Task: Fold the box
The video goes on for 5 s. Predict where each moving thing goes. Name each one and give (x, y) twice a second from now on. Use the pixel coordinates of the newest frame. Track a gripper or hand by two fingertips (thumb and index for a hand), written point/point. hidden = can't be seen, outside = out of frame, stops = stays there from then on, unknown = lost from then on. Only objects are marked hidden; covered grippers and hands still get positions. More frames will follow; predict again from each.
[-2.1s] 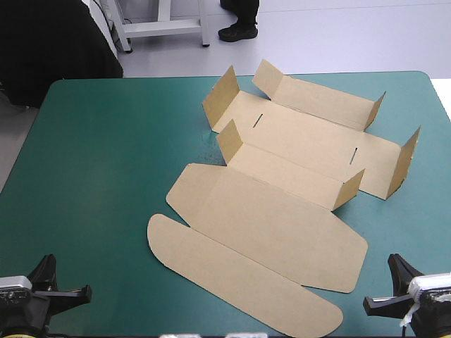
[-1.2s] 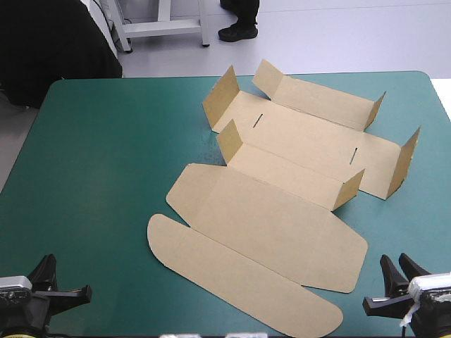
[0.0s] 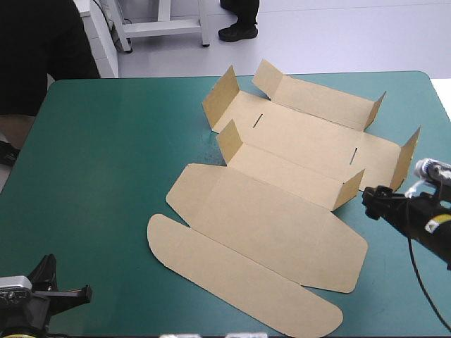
brown cardboard box: (282, 195) (282, 195) (282, 195) (277, 199) (270, 203) (264, 207) (251, 210) (239, 213) (233, 215) stops
right gripper: (368, 211)/(385, 194) (348, 185)/(369, 180) (347, 185)/(356, 183) (333, 176)/(338, 174) (314, 163)/(319, 160) (295, 151)/(300, 147) (270, 151)/(272, 147) (245, 151)/(245, 146) (230, 157)/(232, 141) (233, 155)/(241, 129) (266, 161)/(284, 136)

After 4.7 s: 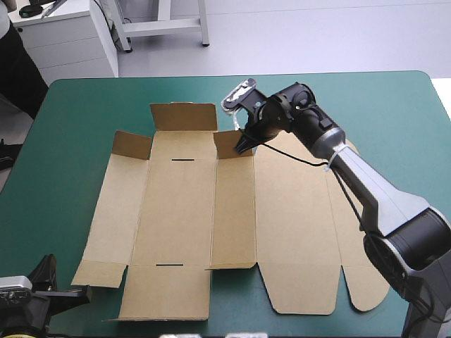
brown cardboard box: (233, 215) (233, 215) (233, 215) (233, 215) (233, 215) (233, 215) (233, 215) (235, 215) (236, 215) (237, 215) (233, 205)
left gripper: (47, 256)/(53, 255) (34, 258)/(64, 253) (21, 252)/(71, 245) (12, 212)/(64, 205) (47, 200)/(87, 199) (81, 211)/(98, 212) (100, 225)/(111, 223) (112, 229)/(135, 225) (116, 233)/(128, 232) (118, 235)/(123, 237) (120, 193)/(125, 195)
right gripper: (237, 149)/(249, 124) (289, 171)/(313, 145) (335, 202)/(366, 176) (353, 273)/(367, 238) (356, 278)/(369, 239) (356, 278)/(369, 239) (356, 278)/(369, 239) (356, 279)/(369, 239) (355, 282)/(369, 242) (355, 284)/(369, 244) (355, 291)/(368, 252)

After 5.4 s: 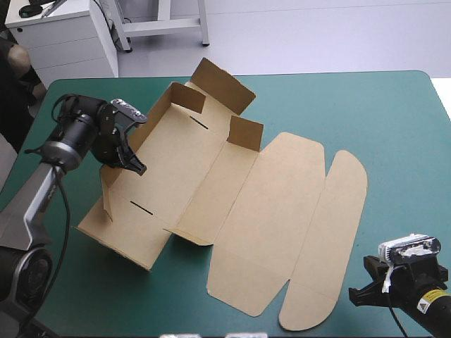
brown cardboard box: (230, 197) (221, 201) (234, 213) (247, 224) (251, 226) stops
left gripper: (121, 161)/(126, 163) (147, 162)/(153, 163) (168, 154)/(173, 157) (189, 147)/(193, 151) (195, 143)/(199, 148) (198, 141)/(202, 146) (202, 139)/(204, 144) stops
right gripper: (355, 296)/(367, 258) (353, 298)/(364, 262) (352, 298)/(362, 262) (351, 298)/(360, 261) (353, 292)/(360, 261) (356, 285)/(361, 261) (359, 277)/(361, 261) (359, 207)/(362, 194) (356, 127)/(361, 117) (352, 102)/(357, 97) (353, 120)/(357, 115)

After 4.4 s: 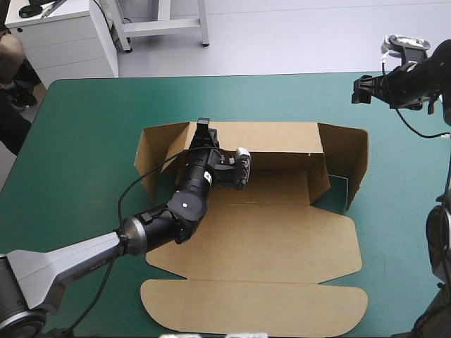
brown cardboard box: (254, 225) (253, 226) (253, 226) (252, 226) (251, 227) (251, 227) (250, 227) (250, 227) (247, 226) stops
right gripper: (352, 100)/(357, 94) (353, 118)/(357, 113) (353, 135)/(357, 131) (350, 151)/(354, 146) (338, 172)/(341, 166) (313, 185)/(315, 179) (298, 184)/(298, 178) (295, 187)/(294, 181) (294, 184)/(299, 176) (293, 177)/(305, 167) (295, 173)/(304, 167)

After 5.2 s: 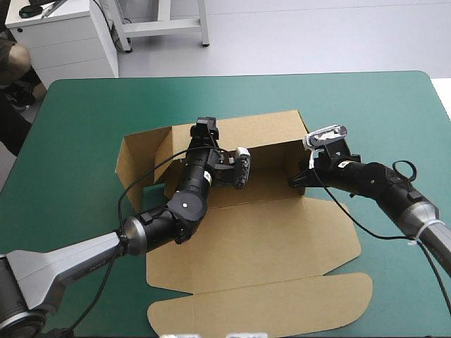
brown cardboard box: (245, 224) (256, 212) (257, 208) (257, 214) (257, 214) (257, 214) (252, 195) (253, 218) (254, 235) (256, 238) (257, 234)
left gripper: (207, 127)/(206, 152) (214, 129)/(215, 160) (226, 154)/(226, 178) (210, 144)/(206, 198) (121, 103)/(121, 115) (72, 135)/(84, 148) (59, 138)/(72, 153) stops
right gripper: (297, 169)/(302, 166) (301, 155)/(307, 152) (302, 151)/(309, 148) (301, 154)/(307, 151) (301, 154)/(307, 151) (301, 154)/(307, 151) (311, 130)/(318, 129) (315, 147)/(323, 147) (316, 163)/(324, 165) (311, 166)/(319, 167) (305, 159)/(313, 159)

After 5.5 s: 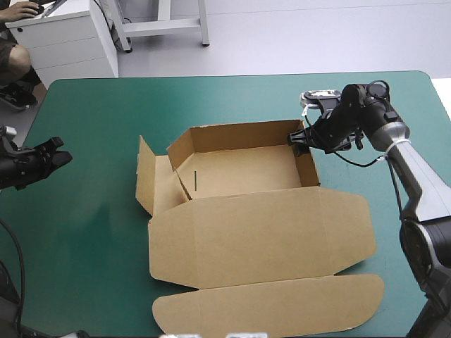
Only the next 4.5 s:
brown cardboard box: (258, 230) (258, 230) (258, 230) (258, 230) (257, 230) (252, 196) (253, 196) (245, 197) (221, 190) (224, 175)
left gripper: (60, 141)/(72, 157) (60, 141)/(72, 157) (60, 141)/(72, 157) (60, 141)/(72, 158) (60, 142)/(71, 158) (62, 146)/(70, 164) (66, 154)/(73, 172) (82, 164)/(86, 167) (90, 162)/(92, 167) (108, 161)/(111, 165)
right gripper: (299, 152)/(307, 150) (302, 141)/(324, 140) (292, 155)/(323, 150) (290, 165)/(322, 161) (303, 163)/(310, 161) (324, 127)/(331, 125) (333, 126)/(340, 124) (327, 126)/(335, 124) (311, 119)/(320, 118) (308, 113)/(316, 112)
human hand: (32, 16)/(38, 11) (32, 16)/(38, 11) (14, 9)/(20, 3) outside outside outside outside outside outside outside

